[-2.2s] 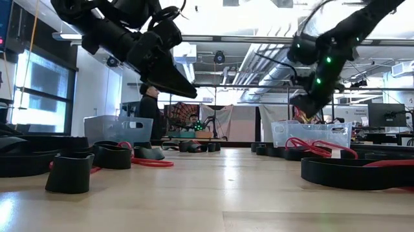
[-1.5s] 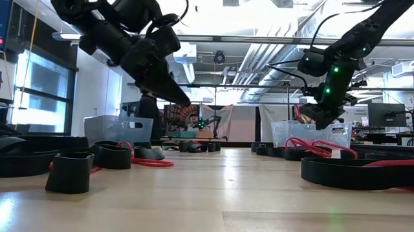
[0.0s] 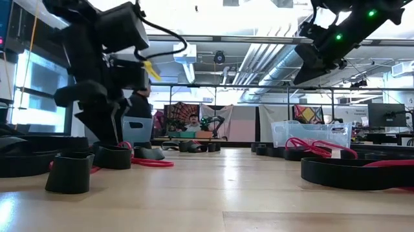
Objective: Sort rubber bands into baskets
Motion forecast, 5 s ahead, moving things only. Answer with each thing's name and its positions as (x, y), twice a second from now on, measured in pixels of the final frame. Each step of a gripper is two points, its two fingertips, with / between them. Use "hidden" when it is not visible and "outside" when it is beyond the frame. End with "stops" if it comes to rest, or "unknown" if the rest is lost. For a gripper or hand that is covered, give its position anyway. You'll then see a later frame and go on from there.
red rubber band: hidden hidden hidden hidden hidden hidden hidden (113, 139) (128, 122) (153, 95) (177, 79)
robot's left gripper: (122, 148)/(117, 150) (118, 152)/(118, 152) (122, 141)/(122, 141) (116, 144)/(114, 144) (115, 149)/(114, 150) (116, 149)/(115, 149) (119, 155)/(118, 155) (115, 147)/(115, 147) (136, 104)/(136, 104) (167, 73)/(167, 73) (184, 71)/(184, 71)
robot's right gripper: (294, 83)/(294, 83) (295, 83)/(295, 83) (295, 84)/(295, 84) (295, 84)/(295, 84) (296, 85)/(296, 85) (296, 85)/(296, 85) (297, 85)/(297, 85) (297, 85)/(297, 85) (293, 81)/(293, 81) (265, 83)/(265, 83) (226, 76)/(230, 81)

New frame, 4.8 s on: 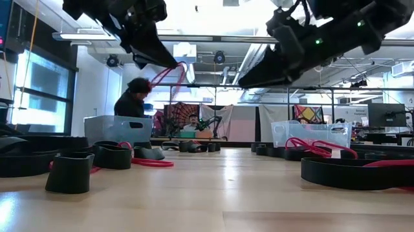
red rubber band: (168, 79) (190, 79) (197, 77) (209, 79) (219, 80) hidden hidden hidden hidden hidden hidden
robot's left gripper: (176, 66)/(176, 66) (196, 72)/(196, 72) (204, 59)/(204, 59) (206, 53)/(206, 53) (202, 66)/(203, 61) (202, 65)/(204, 60) (202, 65)/(204, 60) (202, 65)/(204, 61) (201, 70)/(203, 66) (200, 95)/(201, 92) (192, 95)/(192, 93)
robot's right gripper: (239, 83)/(241, 86) (212, 63)/(217, 68) (209, 60)/(211, 65) (210, 61)/(210, 61) (228, 77)/(228, 77) (267, 57)/(267, 57) (297, 83)/(297, 83) (316, 110)/(316, 110) (315, 119)/(315, 119) (312, 126)/(319, 124) (300, 105)/(301, 105)

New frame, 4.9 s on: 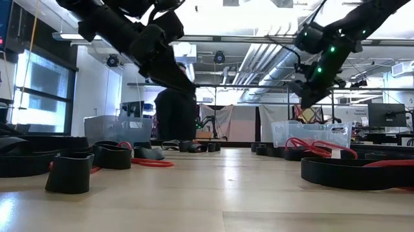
robot's left gripper: (195, 92)/(195, 90) (162, 110)/(157, 108) (123, 128)/(118, 127) (117, 146)/(114, 146) (111, 158)/(108, 158) (121, 136)/(121, 136) (110, 151)/(107, 151) (110, 154)/(109, 154) (118, 136)/(118, 136) (145, 102)/(145, 102) (139, 102)/(138, 102)
robot's right gripper: (302, 109)/(306, 108) (275, 90)/(275, 90) (265, 68)/(265, 68) (266, 66)/(266, 66) (266, 67)/(266, 67) (260, 72)/(260, 72) (246, 98)/(246, 98) (244, 101)/(244, 101) (244, 100)/(244, 100) (236, 92)/(237, 92) (233, 86)/(235, 88)

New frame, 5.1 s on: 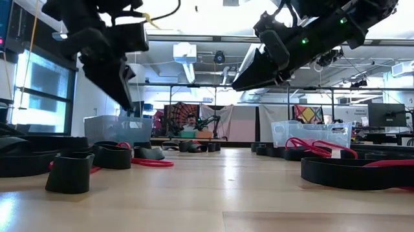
red rubber band: hidden hidden hidden hidden hidden hidden (128, 117) (170, 94) (190, 76) (185, 100) (179, 146)
red rubber band: (123, 150) (123, 150) (123, 150) (123, 150) (123, 150) (123, 150) (134, 135) (155, 123) (173, 114) (178, 126) (177, 151)
wide black rubber band: (112, 157) (112, 157) (112, 157) (112, 157) (112, 157) (112, 156) (119, 147) (126, 149) (129, 151) stops
robot's left gripper: (131, 110)/(130, 109) (132, 127)/(127, 127) (120, 143)/(114, 143) (117, 150)/(111, 150) (112, 155)/(106, 156) (107, 149)/(106, 149) (144, 111)/(144, 111) (187, 66)/(187, 66) (195, 50)/(195, 50) (193, 56)/(193, 55) (183, 72)/(183, 69)
robot's right gripper: (233, 86)/(235, 88) (233, 87)/(236, 89) (233, 87)/(236, 89) (233, 87)/(236, 89) (233, 87)/(236, 89) (233, 87)/(236, 89) (231, 84)/(234, 86) (224, 68)/(226, 72) (220, 56)/(223, 64) (217, 45)/(219, 54) (219, 52)/(221, 61)

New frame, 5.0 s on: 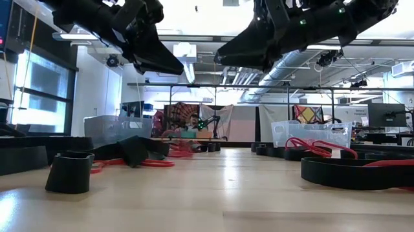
red rubber band: (179, 146) (177, 151) (177, 151) (177, 151) (177, 150) (185, 117) (197, 141) (204, 155) (204, 155) (204, 155) (235, 126)
red rubber band: (177, 151) (176, 152) (176, 152) (176, 152) (176, 152) (186, 143) (187, 151) (188, 156) stops
robot's left gripper: (183, 72)/(183, 69) (166, 105)/(165, 104) (179, 135)/(176, 136) (185, 153)/(182, 155) (179, 150)/(179, 150) (189, 95)/(189, 95) (192, 90)/(191, 89) (191, 99)/(190, 99) (198, 98)/(198, 98) stops
robot's right gripper: (219, 52)/(221, 61) (224, 66)/(226, 74) (224, 67)/(226, 74) (225, 69)/(227, 76) (226, 71)/(228, 78) (228, 75)/(230, 82) (228, 76)/(230, 83) (231, 80)/(233, 87) (216, 135)/(221, 135) (214, 155)/(215, 155) (231, 137)/(231, 137)

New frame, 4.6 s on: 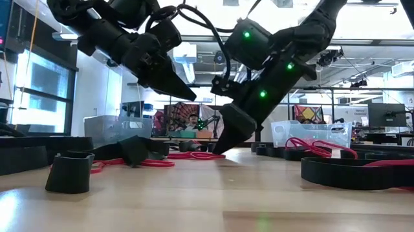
red rubber band: (204, 155) (243, 119) (280, 94) (303, 114) (307, 129) hidden hidden hidden hidden hidden hidden
red rubber band: (188, 156) (188, 156) (188, 156) (188, 156) (188, 156) (188, 156) (188, 156) (188, 156) (188, 156) (190, 151) (191, 142)
robot's left gripper: (195, 99)/(195, 98) (195, 99)/(195, 99) (195, 99)/(195, 99) (195, 100)/(195, 100) (195, 100)/(195, 100) (186, 107)/(186, 107) (174, 128)/(173, 128) (180, 150)/(181, 151) (181, 156)/(182, 156) (194, 138)/(194, 138) (203, 122)/(203, 122)
robot's right gripper: (215, 154)/(216, 154) (238, 128)/(238, 128) (289, 70)/(289, 70) (304, 105)/(304, 105) (307, 124)/(308, 123) (304, 117)/(312, 113) (287, 99)/(288, 99) (276, 83)/(278, 83) (276, 84)/(278, 84) (253, 109)/(255, 109) (214, 117)/(219, 119)

